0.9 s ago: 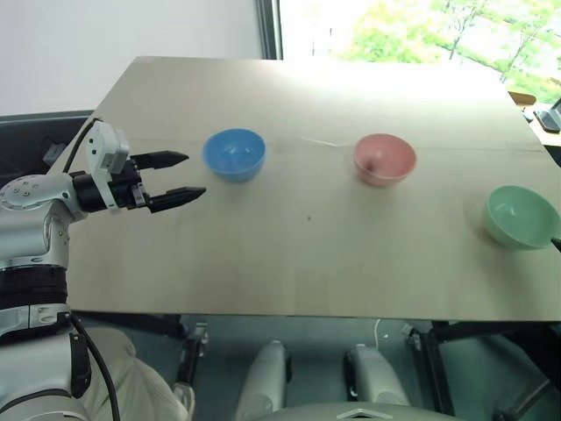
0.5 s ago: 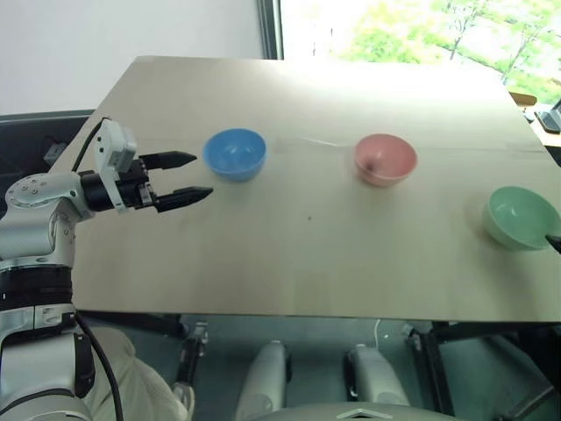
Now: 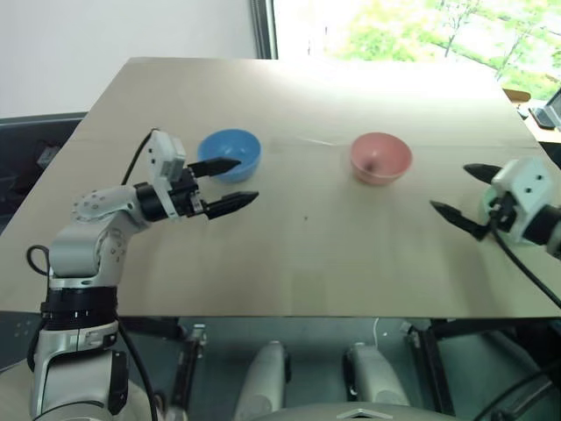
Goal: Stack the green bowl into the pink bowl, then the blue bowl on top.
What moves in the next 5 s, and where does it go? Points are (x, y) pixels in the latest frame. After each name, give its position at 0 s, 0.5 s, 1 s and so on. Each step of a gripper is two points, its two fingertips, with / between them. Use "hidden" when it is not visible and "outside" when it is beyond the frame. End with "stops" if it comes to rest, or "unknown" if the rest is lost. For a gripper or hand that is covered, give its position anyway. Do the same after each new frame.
pink bowl: (381, 159) (381, 159) (380, 156) (372, 158) (353, 171) (334, 184) (330, 189) stops
green bowl: (519, 214) (519, 214) (518, 213) (517, 212) (517, 212) (517, 212) (517, 212) (517, 212) (520, 208) (522, 203) (367, 183)
left gripper: (241, 162)/(259, 193) (261, 171)/(284, 199) (275, 176)/(300, 202) (274, 178)/(300, 205) (266, 181)/(290, 209) (258, 184)/(281, 214) (266, 183)/(286, 217) (306, 192)/(311, 239) (315, 194)/(318, 243) (316, 195)/(320, 242) (239, 160)/(266, 186)
right gripper: (463, 167)/(430, 202) (415, 150)/(389, 185) (392, 148)/(372, 178) (377, 165)/(365, 184) (359, 176)/(349, 202) (342, 188)/(334, 221) (360, 192)/(348, 230) (466, 202)/(432, 228) (491, 203)/(464, 223) (495, 203)/(484, 216) (351, 184)/(343, 200)

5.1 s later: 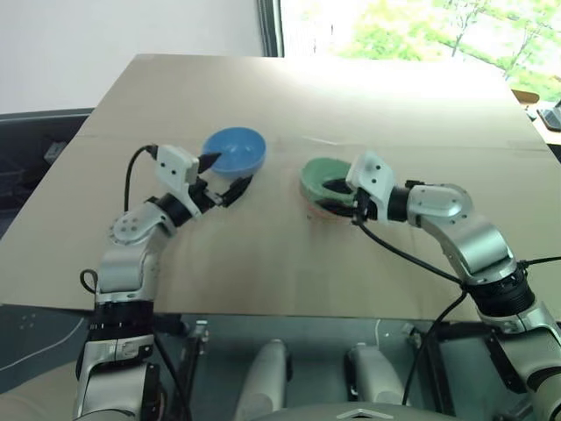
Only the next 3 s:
blue bowl: (234, 153) (238, 153) (230, 153) (265, 139) (301, 129) (319, 154) (337, 179)
left gripper: (222, 153)/(253, 175) (235, 158)/(251, 175) (249, 164)/(254, 179) (279, 157)/(283, 170) (296, 149)/(305, 165) (275, 166)/(291, 187) (253, 183)/(277, 210)
right gripper: (322, 184)/(315, 202) (349, 146)/(328, 185) (377, 141)/(350, 182) (404, 148)/(373, 186) (423, 164)/(391, 200) (431, 182)/(401, 215) (438, 201)/(410, 231)

